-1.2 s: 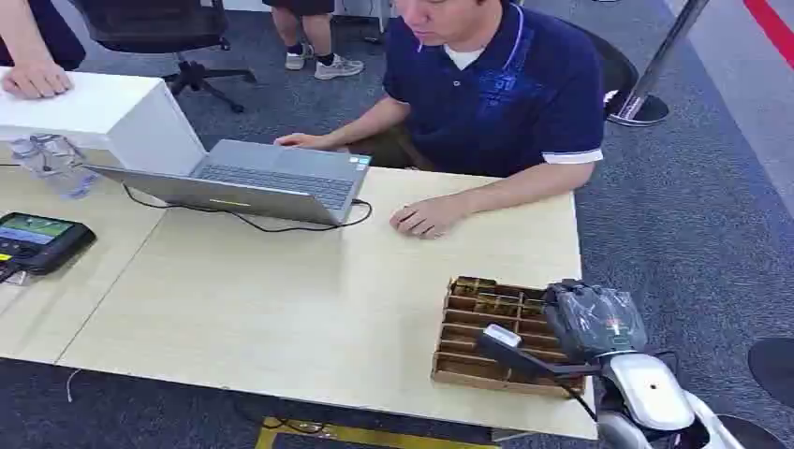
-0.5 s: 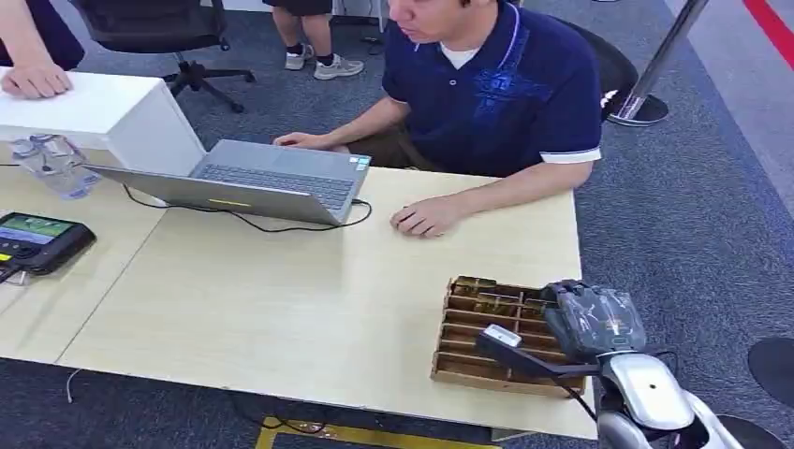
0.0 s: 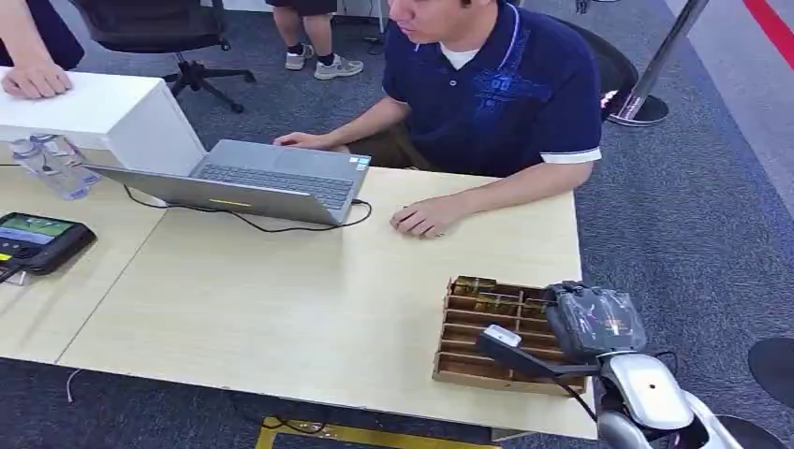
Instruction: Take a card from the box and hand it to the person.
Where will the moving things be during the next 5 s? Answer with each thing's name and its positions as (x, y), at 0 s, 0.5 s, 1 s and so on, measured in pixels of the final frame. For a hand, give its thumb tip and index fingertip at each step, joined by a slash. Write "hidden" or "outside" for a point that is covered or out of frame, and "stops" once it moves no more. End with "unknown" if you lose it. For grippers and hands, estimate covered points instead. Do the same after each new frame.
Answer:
green and gold card: (550, 309) (550, 309) (550, 309) (551, 307) (552, 306) (552, 305) (551, 305) (554, 302) (581, 283) (597, 255) (528, 243)
brown divided box: (512, 336) (512, 336) (512, 336) (514, 335) (515, 333) (516, 332) (516, 332) (516, 330) (518, 323) (520, 315) (520, 315)
five-fingered robot hand: (550, 313)/(550, 295) (553, 313)/(548, 296) (554, 312)/(549, 295) (552, 310)/(548, 294) (549, 309)/(547, 292) (547, 309)/(544, 292) (545, 310)/(543, 292) (548, 307)/(545, 290) (581, 287)/(583, 272) (616, 257)/(621, 244) (552, 245)/(551, 230)
seated person's hand, left in image: (294, 145)/(273, 141) (294, 145)/(273, 141) (295, 145)/(274, 141) (295, 145)/(274, 141) (294, 145)/(273, 141) (295, 145)/(273, 141) (312, 154)/(291, 154) (395, 196)/(375, 214) (447, 216)/(428, 247) (462, 206)/(444, 239) (469, 210)/(459, 236)

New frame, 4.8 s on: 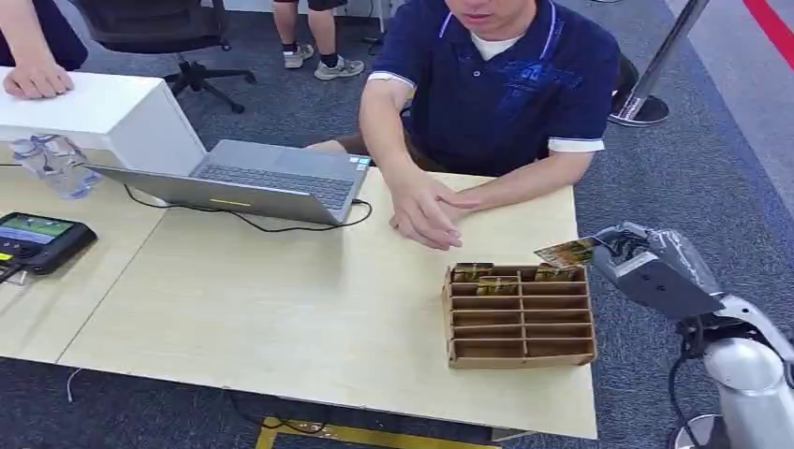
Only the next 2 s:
green and gold card: (567, 253) (469, 228) (434, 223) (428, 215) (418, 197)
five-fingered robot hand: (597, 253)/(595, 239) (485, 232)/(485, 217) (444, 232)/(447, 211) (440, 242)/(466, 191) (493, 218)/(485, 206)
seated person's hand, left in image: (478, 203)/(460, 237) (457, 221)/(458, 236) (416, 215)/(423, 232) (408, 207)/(415, 222) (398, 186)/(406, 203)

